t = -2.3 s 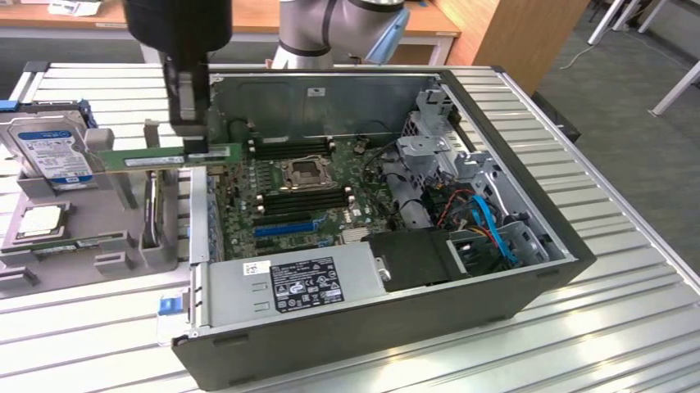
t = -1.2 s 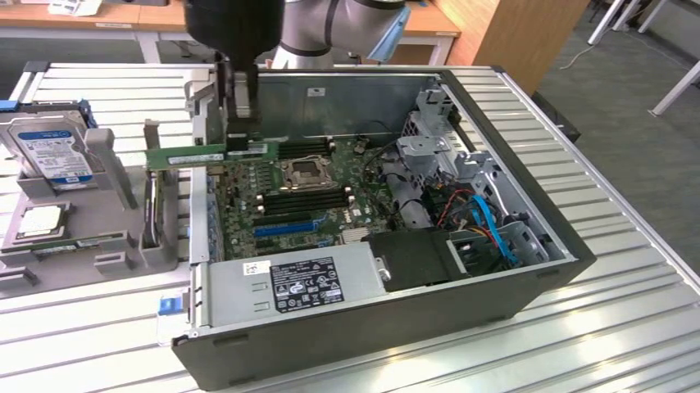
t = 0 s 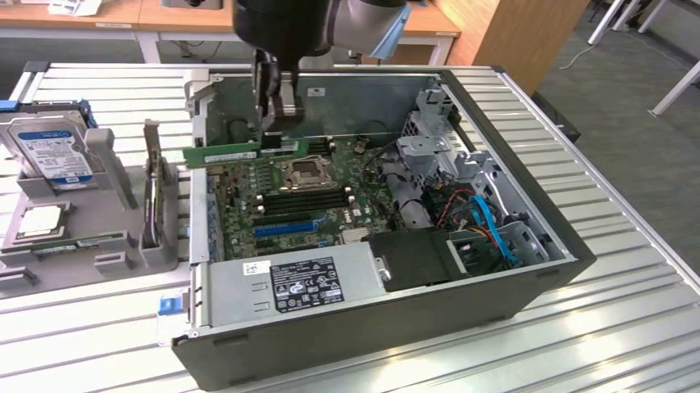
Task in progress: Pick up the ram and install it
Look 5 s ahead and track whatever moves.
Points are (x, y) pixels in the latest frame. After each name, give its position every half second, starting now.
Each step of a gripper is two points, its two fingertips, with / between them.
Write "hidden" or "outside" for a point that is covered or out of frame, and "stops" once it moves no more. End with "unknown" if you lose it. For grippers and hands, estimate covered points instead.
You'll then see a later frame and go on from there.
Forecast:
green RAM stick: (246, 154) (258, 153) (269, 152) (278, 151) (285, 151) (285, 151) (286, 150) (287, 149) (290, 149) (299, 148) (307, 148)
gripper: (270, 144)/(271, 145) (282, 143)/(283, 144) (293, 142)/(293, 144) (303, 142)/(304, 143) (307, 142)/(307, 143) (307, 142)/(307, 143) (307, 141)/(308, 142) (308, 141)/(308, 142) (312, 141)/(312, 142) (321, 140)/(321, 141) (331, 140)/(331, 141)

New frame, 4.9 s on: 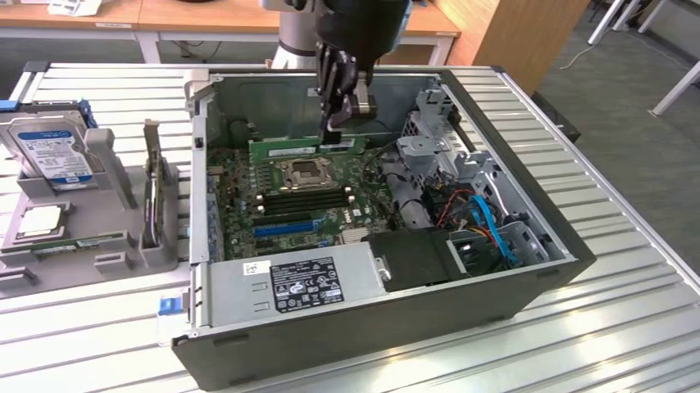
green RAM stick: (306, 148) (310, 148) (314, 148) (315, 146) (314, 143) (312, 137) (311, 131) (309, 125) (308, 119) stops
gripper: (328, 140)/(329, 141) (336, 139)/(337, 140) (337, 139)/(337, 140) (336, 137)/(336, 138) (334, 133)/(335, 134) (332, 128)/(333, 129) (330, 122)/(330, 123) (328, 117)/(328, 118) (326, 112)/(326, 112) (324, 106)/(325, 107) (324, 105)/(324, 106)

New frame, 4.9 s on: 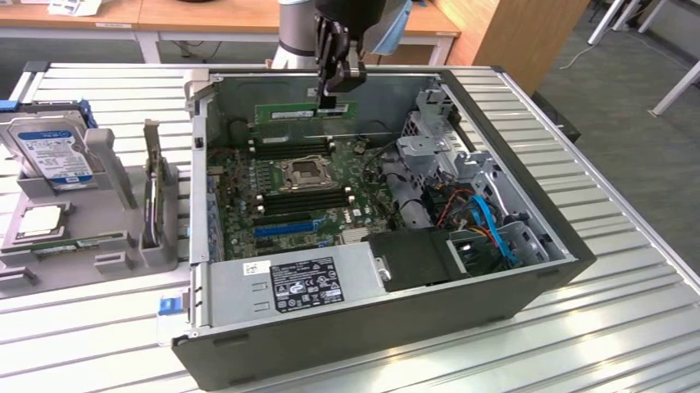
green RAM stick: (306, 114) (306, 116) (305, 119) (305, 124) (304, 129) (304, 133) (304, 135) (304, 136) (304, 138) stops
gripper: (324, 105)/(324, 106) (324, 106)/(324, 107) (323, 112)/(324, 113) (323, 117)/(323, 118) (322, 122)/(323, 123) (322, 128)/(322, 129) (321, 130)/(322, 131) stops

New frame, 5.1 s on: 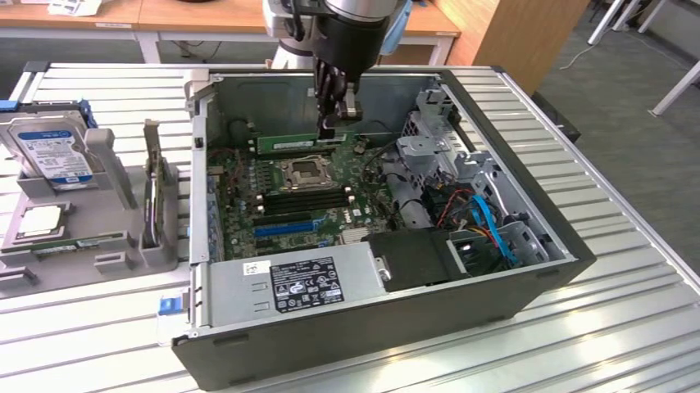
green RAM stick: (306, 143) (306, 143) (306, 143) (306, 143) (306, 144) (306, 145) (306, 147) (306, 151) (306, 155) (306, 159) (306, 163)
gripper: (323, 136)/(324, 136) (323, 136)/(324, 136) (323, 135)/(324, 136) (324, 135)/(324, 136) (324, 136)/(324, 137) (323, 137)/(324, 138) (323, 141)/(323, 142) (322, 146)/(323, 147) (322, 151)/(322, 151) (321, 155)/(321, 156) (321, 159)/(321, 160)

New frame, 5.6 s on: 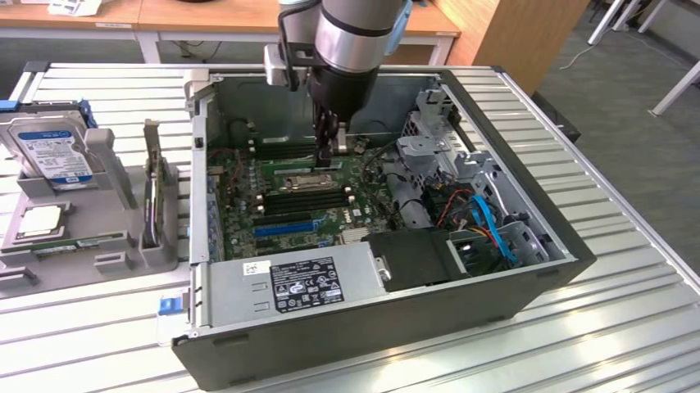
green RAM stick: (306, 167) (306, 171) (306, 174) (306, 177) (306, 178) (307, 178) (308, 179) stops
gripper: (320, 163)/(320, 164) (320, 167)/(320, 168) (319, 170)/(320, 171) (319, 173)/(319, 173) (319, 175)/(319, 175) (319, 175)/(319, 176) (321, 174)/(322, 175) (322, 174)/(322, 175) stops

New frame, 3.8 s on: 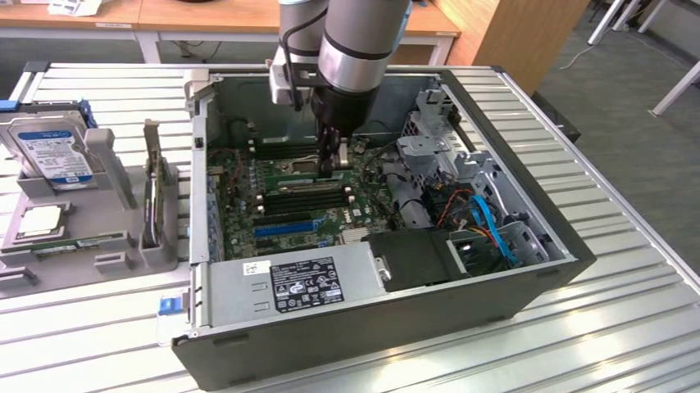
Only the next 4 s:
green RAM stick: (308, 179) (309, 181) (310, 183) (310, 186) (309, 187) (308, 189) stops

